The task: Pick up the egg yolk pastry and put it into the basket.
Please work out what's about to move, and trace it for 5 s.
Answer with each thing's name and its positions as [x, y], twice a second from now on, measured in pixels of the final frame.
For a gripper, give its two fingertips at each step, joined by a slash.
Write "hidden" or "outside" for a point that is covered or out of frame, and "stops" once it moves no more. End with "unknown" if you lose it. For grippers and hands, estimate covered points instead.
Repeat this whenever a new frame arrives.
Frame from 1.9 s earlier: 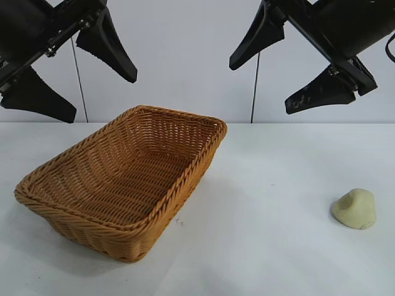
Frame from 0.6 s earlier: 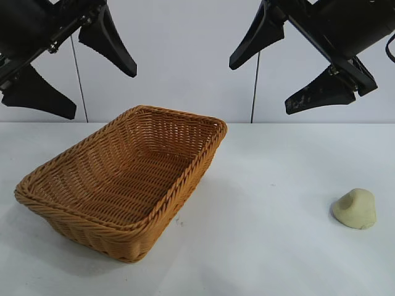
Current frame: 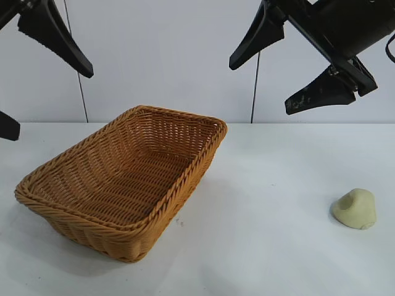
brown wicker basket: [122, 181] [122, 181] [122, 181] [122, 181] [122, 181] [122, 181] [144, 166] [165, 164] [171, 169] [172, 184] [174, 195]
robot's left gripper: [34, 124]/[81, 86] [2, 158]/[60, 117] [9, 200]/[58, 153] [38, 241]/[79, 197] [55, 262]/[91, 221] [69, 246]/[80, 233] [67, 213]/[72, 209] [72, 178]/[77, 175] [79, 179]/[84, 177] [86, 182]/[91, 181] [92, 196]/[97, 194]

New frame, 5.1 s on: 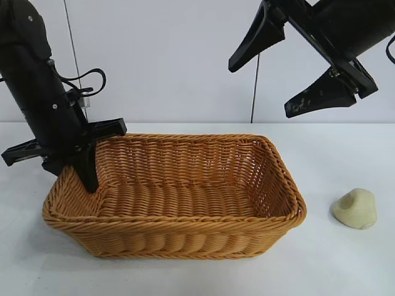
robot's left gripper: [92, 195]/[97, 194] [77, 186]/[115, 176] [53, 119]/[93, 118] outside/[27, 108] outside outside outside stops
robot's right gripper: [241, 82]/[277, 111] [241, 83]/[276, 112] [241, 83]/[276, 112] [241, 83]/[276, 112] [241, 83]/[276, 112] [241, 83]/[276, 112] [241, 83]/[276, 113] [241, 83]/[276, 113] [242, 85]/[277, 114] [328, 96]/[376, 104] [352, 130]/outside

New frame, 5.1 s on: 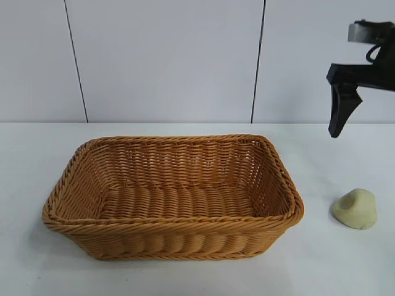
pale yellow egg yolk pastry: [355, 209] [355, 209] [357, 185] [360, 126] [291, 98] [188, 145] [181, 189] [181, 195] stops
robot's right gripper: [347, 140]/[393, 147] [333, 203]/[376, 208] [348, 217]/[361, 219] [356, 134]/[364, 134] [282, 106]/[290, 106] [183, 149]/[191, 149] [169, 191]/[188, 188] [162, 127]/[202, 124] [285, 96]/[322, 96] [347, 93]/[386, 95] outside

